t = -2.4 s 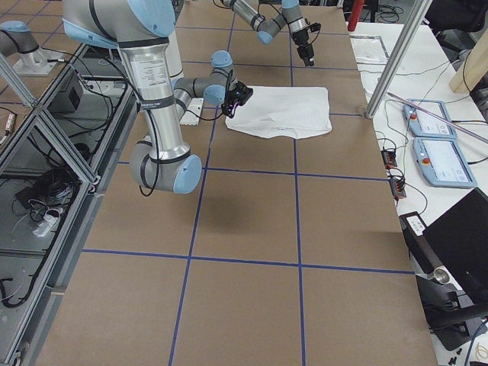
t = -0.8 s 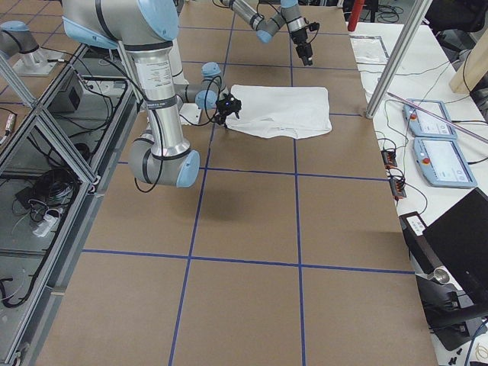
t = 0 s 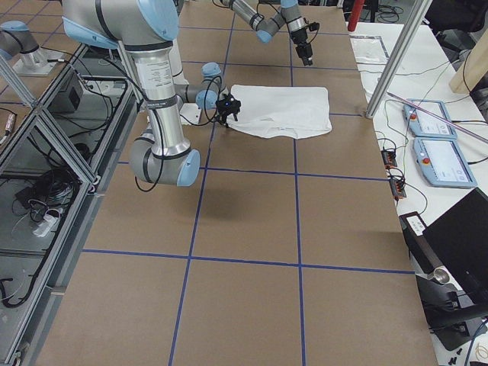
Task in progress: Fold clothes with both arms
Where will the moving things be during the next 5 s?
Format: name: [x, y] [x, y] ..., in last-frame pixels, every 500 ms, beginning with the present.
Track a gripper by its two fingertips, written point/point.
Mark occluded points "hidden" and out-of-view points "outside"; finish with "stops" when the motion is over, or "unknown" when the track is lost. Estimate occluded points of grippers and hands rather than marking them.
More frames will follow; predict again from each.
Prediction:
white shirt: [280, 111] [280, 111] [280, 111] [280, 111] [279, 112] [278, 113] [278, 113] [275, 113] [270, 114] [262, 113] [263, 113]
robot's left gripper: [307, 66]/[311, 66] [307, 66]/[311, 66] [305, 65]/[309, 65] [271, 70]/[276, 69] [235, 84]/[241, 84] [226, 88]/[232, 89] [225, 90]/[229, 91] [229, 90]/[229, 90] [228, 84]/[228, 84] [218, 72]/[218, 72] [236, 65]/[236, 64]
robot's right gripper: [236, 120]/[228, 126] [233, 121]/[231, 123] [232, 120]/[231, 121] [231, 120]/[230, 121] [229, 120]/[228, 121] [229, 120]/[228, 121] [229, 120]/[228, 121] [229, 121]/[228, 121] [224, 120]/[223, 121] [214, 110]/[213, 111] [233, 104]/[232, 105]

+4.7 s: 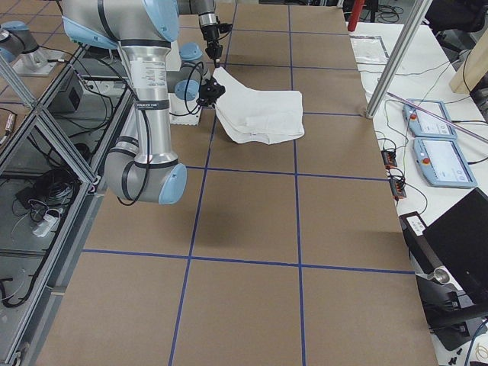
white shirt: [258, 112] [266, 114] [272, 115] [276, 115] [281, 115] stops
robot's left gripper: [219, 67]/[219, 67] [248, 68]/[249, 68] [278, 77]/[278, 77] [292, 78]/[292, 78] [302, 79]/[302, 79] [310, 70]/[314, 71] [307, 58]/[307, 61] [307, 22]/[305, 26] outside outside outside
robot's right gripper: [217, 106]/[216, 107] [246, 106]/[244, 107] [273, 111]/[272, 112] [285, 113]/[284, 113] [300, 114]/[295, 118] [321, 129]/[311, 141] [324, 157]/[320, 173] [327, 190]/[329, 212] [305, 225]/[310, 250] [298, 225]/[302, 251] [287, 210]/[292, 235]

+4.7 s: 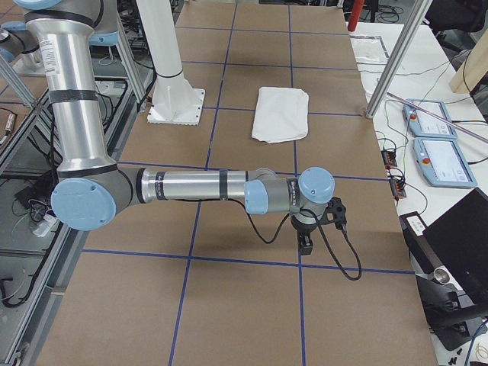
robot's right gripper: [295, 220]/[300, 246] [283, 211]/[287, 236] [277, 214]/[282, 239] [281, 210]/[286, 235] [276, 207]/[281, 231] [275, 207]/[280, 232] [275, 203]/[280, 228] [276, 202]/[281, 226] [276, 199]/[281, 224] stops

